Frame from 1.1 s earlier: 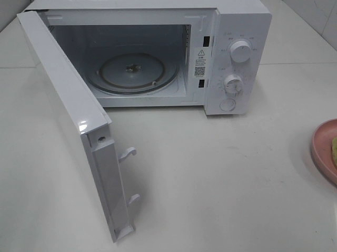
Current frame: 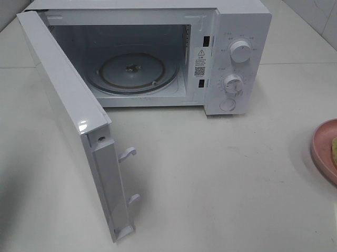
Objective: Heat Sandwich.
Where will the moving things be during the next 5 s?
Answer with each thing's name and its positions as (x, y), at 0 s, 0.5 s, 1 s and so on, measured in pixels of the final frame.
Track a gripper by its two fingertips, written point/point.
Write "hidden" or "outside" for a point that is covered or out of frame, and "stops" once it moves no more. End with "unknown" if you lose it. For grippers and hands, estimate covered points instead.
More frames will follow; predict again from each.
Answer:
white microwave door: (72, 117) (72, 117) (72, 117) (72, 117) (97, 102) (119, 83) (125, 72) (125, 70) (125, 69) stops
black robot gripper: outside outside outside (28, 120)/(22, 90) (84, 114)/(74, 85) (136, 98)/(122, 71) (176, 83)/(160, 59) (199, 78)/(182, 57) (214, 80)/(196, 59) (224, 77)/(205, 58) (218, 75)/(199, 57)

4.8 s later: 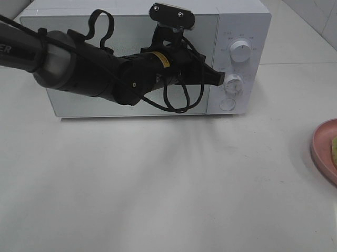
black robot gripper: (224, 78)/(205, 58) (209, 71)/(190, 54) (202, 86)/(183, 69) (181, 109)/(170, 87) (134, 121)/(126, 94) (82, 119)/(72, 88) outside outside outside outside outside

